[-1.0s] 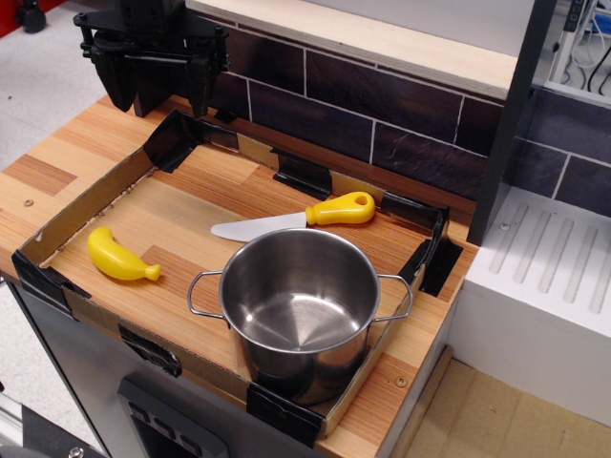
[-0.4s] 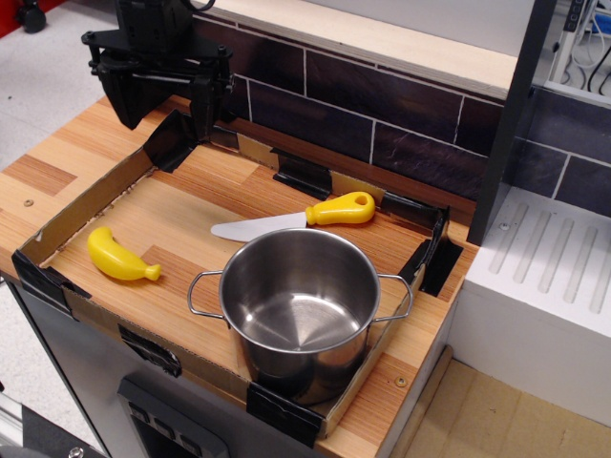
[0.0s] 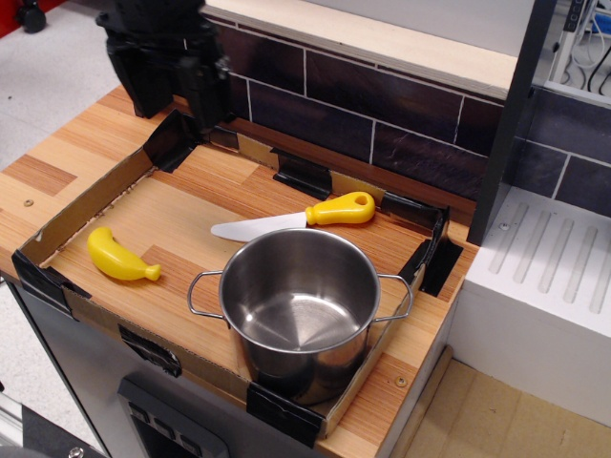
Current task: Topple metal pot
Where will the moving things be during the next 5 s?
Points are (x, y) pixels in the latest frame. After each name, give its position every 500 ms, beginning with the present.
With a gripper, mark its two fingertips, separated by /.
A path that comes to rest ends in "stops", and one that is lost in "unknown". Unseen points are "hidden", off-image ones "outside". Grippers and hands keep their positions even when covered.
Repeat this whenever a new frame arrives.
metal pot: (300, 313) (300, 313) (300, 313) (300, 313) (301, 315) (302, 306) (297, 267) (291, 234) (276, 245) (297, 273) (305, 279)
black robot gripper: (148, 116)/(208, 132) (173, 161)/(228, 194) (200, 196)/(244, 228) (227, 229)/(258, 255) (249, 260)/(260, 271) (249, 251)/(257, 261) (246, 216)/(254, 226) (241, 189)/(250, 198) (227, 207)/(235, 219) (234, 239)/(240, 256) (237, 242)/(233, 286)

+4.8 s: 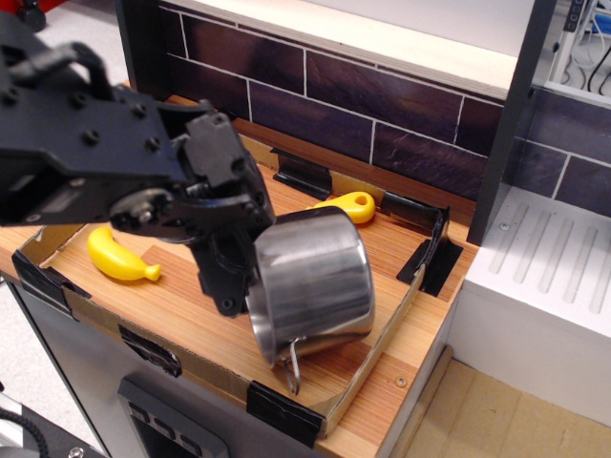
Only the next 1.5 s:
metal pot: (307, 284) (302, 272) (297, 261) (297, 264)
black robot gripper: (239, 253)/(242, 278) (228, 225)/(223, 290) (196, 194)/(210, 263) (183, 129)/(200, 187)

